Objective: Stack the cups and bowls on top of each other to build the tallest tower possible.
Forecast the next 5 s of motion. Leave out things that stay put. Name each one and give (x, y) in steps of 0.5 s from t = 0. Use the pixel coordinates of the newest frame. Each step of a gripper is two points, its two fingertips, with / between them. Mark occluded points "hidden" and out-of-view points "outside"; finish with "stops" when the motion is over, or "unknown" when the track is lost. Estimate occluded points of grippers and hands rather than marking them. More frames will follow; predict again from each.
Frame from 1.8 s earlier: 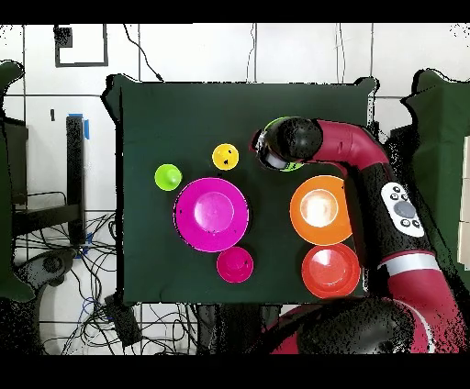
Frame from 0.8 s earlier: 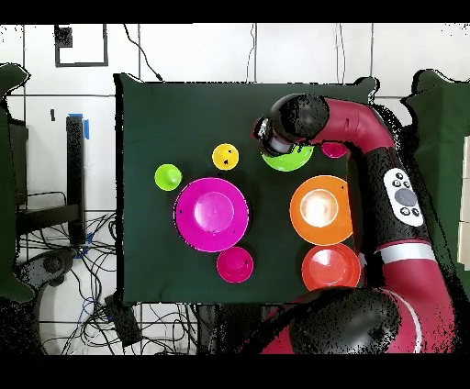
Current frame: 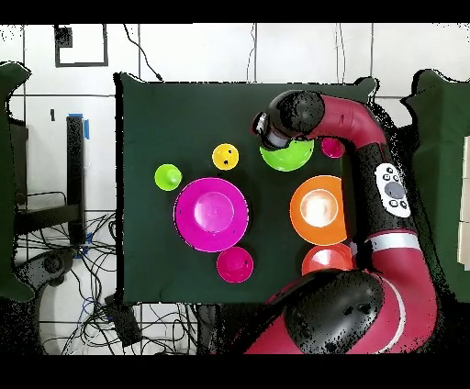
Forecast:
gripper: (258, 132)/(271, 139) (251, 136)/(263, 142) (250, 135)/(262, 141) (250, 134)/(262, 140) (251, 134)/(263, 140) (253, 136)/(266, 142) (255, 140)/(265, 145) (264, 138)/(266, 139) (264, 138)/(266, 139) (269, 137)/(270, 137) (274, 136)/(274, 136)

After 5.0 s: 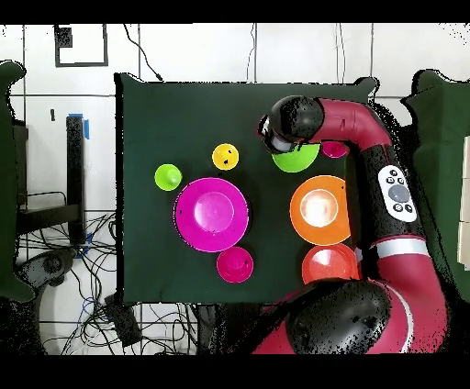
green bowl: (294, 145) (293, 146) (289, 148) (289, 148) (292, 146) (293, 146) (290, 149) (281, 157) (257, 166) (233, 168) (224, 169)
gripper: (273, 136)/(273, 136) (272, 137)/(272, 137) (266, 138)/(266, 138) (265, 136)/(265, 136) (269, 131)/(269, 131) (269, 130)/(269, 130) (265, 132)/(265, 132) (256, 140)/(256, 140) (229, 153)/(229, 153) (201, 159)/(201, 159) (195, 160)/(195, 160)

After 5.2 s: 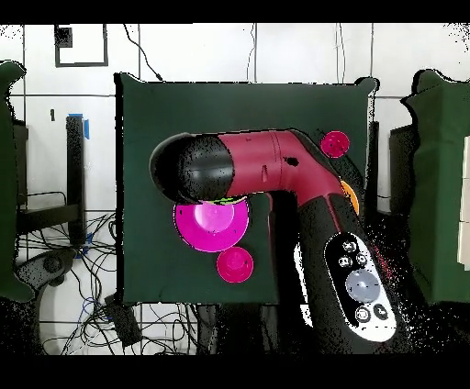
green bowl: (224, 170) (226, 170) (228, 167) (226, 169) (227, 174) (226, 177) (224, 178) (225, 179) (205, 183) (201, 186) (209, 201)
large magenta bowl: (211, 214) (211, 214) (211, 214) (211, 214) (211, 214) (212, 214) (212, 214) (212, 214) (210, 203) (211, 206) (211, 207)
gripper: (198, 160)/(198, 160) (203, 161)/(203, 161) (199, 155)/(199, 155) (194, 160)/(194, 160) (195, 165)/(195, 165) (196, 167)/(196, 167) (194, 168)/(194, 168) (197, 169)/(197, 169) (190, 169)/(206, 174) stops

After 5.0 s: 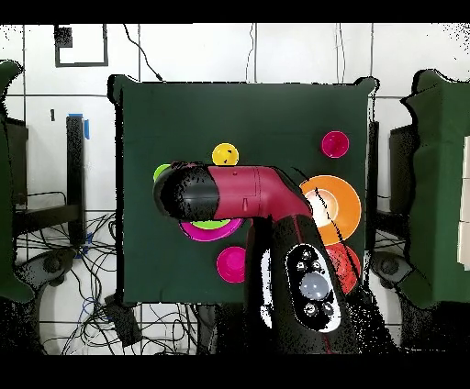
gripper: (193, 171)/(209, 176) (191, 170)/(207, 176) (190, 172)/(206, 178) (196, 171)/(212, 178) (215, 165)/(231, 173) (242, 162)/(257, 172) (254, 166)/(269, 176) (255, 162)/(270, 172) (250, 161)/(265, 170) (245, 162)/(260, 171) (253, 157)/(267, 166)

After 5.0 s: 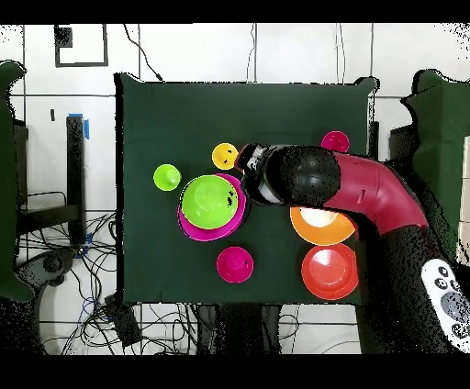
gripper: (253, 157)/(267, 166) (264, 153)/(279, 162) (267, 155)/(281, 164) (271, 159)/(284, 167) (278, 157)/(291, 165) (284, 160)/(297, 168) (299, 168)/(312, 175) (313, 179)/(326, 186) (310, 182)/(322, 188) (308, 180)/(321, 186) (302, 178)/(316, 184)

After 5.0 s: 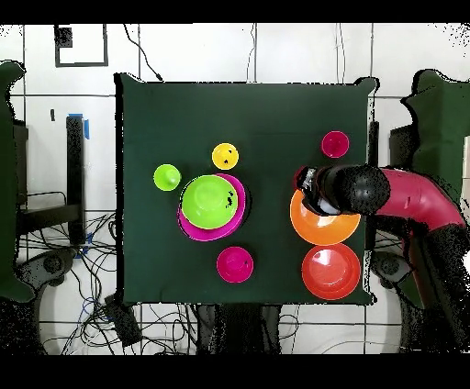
gripper: (302, 178)/(316, 184) (290, 174)/(304, 179) (284, 172)/(298, 177) (282, 175)/(295, 180) (276, 185)/(289, 189) (274, 187)/(287, 191) (282, 182)/(295, 186) (290, 178)/(303, 182) (289, 183)/(302, 188) (289, 194)/(302, 199) (289, 202)/(301, 207)

